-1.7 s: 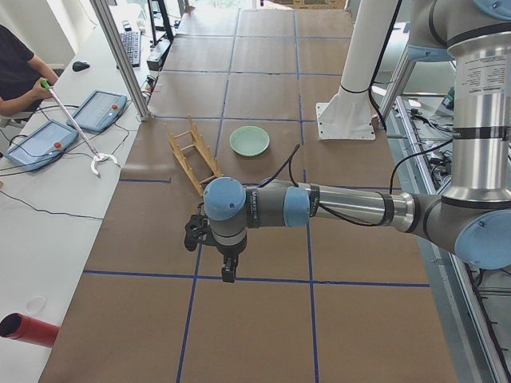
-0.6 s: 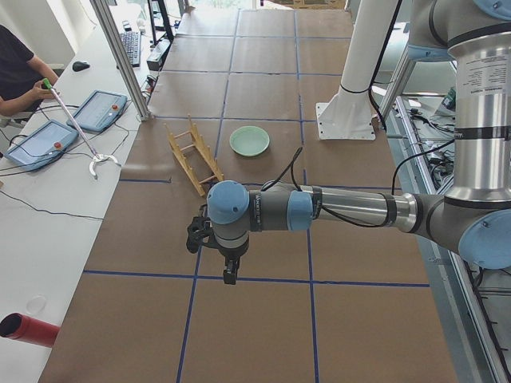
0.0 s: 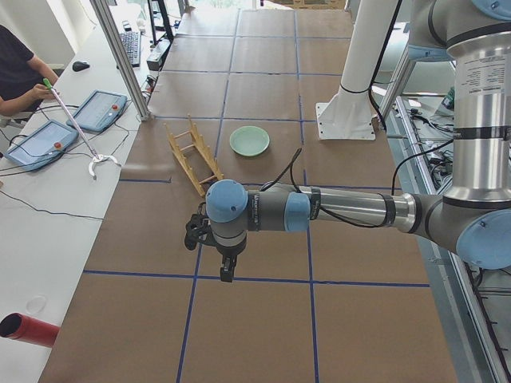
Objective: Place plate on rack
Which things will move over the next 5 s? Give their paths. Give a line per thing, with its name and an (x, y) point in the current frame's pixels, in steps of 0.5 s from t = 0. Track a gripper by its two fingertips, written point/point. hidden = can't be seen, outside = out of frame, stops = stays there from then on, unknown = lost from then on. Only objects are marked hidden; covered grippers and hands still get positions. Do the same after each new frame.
light green plate: (249, 141) (249, 141) (249, 141) (249, 141) (249, 141) (249, 141) (249, 141) (242, 131) (233, 117) (208, 104) (183, 91)
robot's left gripper: (230, 273)/(236, 244) (227, 218)/(231, 192) (231, 161)/(230, 141) (242, 129)/(239, 114) (241, 130)/(237, 119) (243, 135)/(239, 125) (242, 134)/(240, 130) (240, 132)/(240, 132) (225, 102)/(225, 102) (203, 71)/(203, 71) (178, 65)/(178, 64)

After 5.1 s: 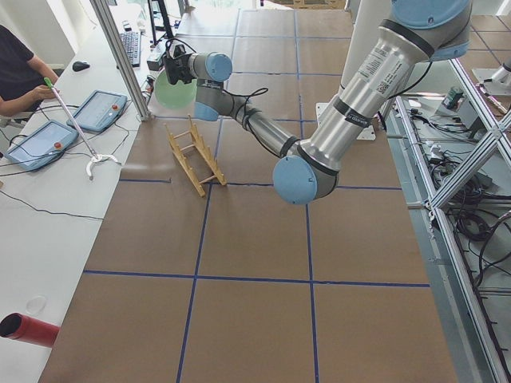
light green plate: (176, 88) (174, 101) (172, 114) (176, 118) (178, 121) stops
robot's left gripper: (174, 66)/(173, 65) (169, 80)/(168, 80) (171, 92)/(170, 91) (174, 96)/(174, 95) (177, 101)/(177, 101) (179, 104)/(179, 104) (181, 108)/(180, 101) (179, 115)/(176, 93) (173, 142)/(175, 121) (171, 196)/(179, 175) (197, 265)/(206, 237)

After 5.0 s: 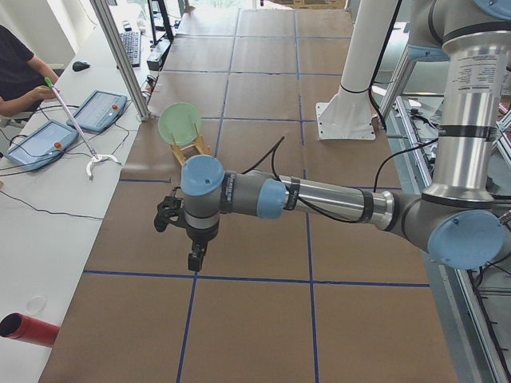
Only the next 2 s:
robot's left gripper: (197, 265)/(206, 237) (229, 277)/(232, 247) (234, 282)/(236, 252) (226, 278)/(229, 248) (225, 278)/(229, 247)

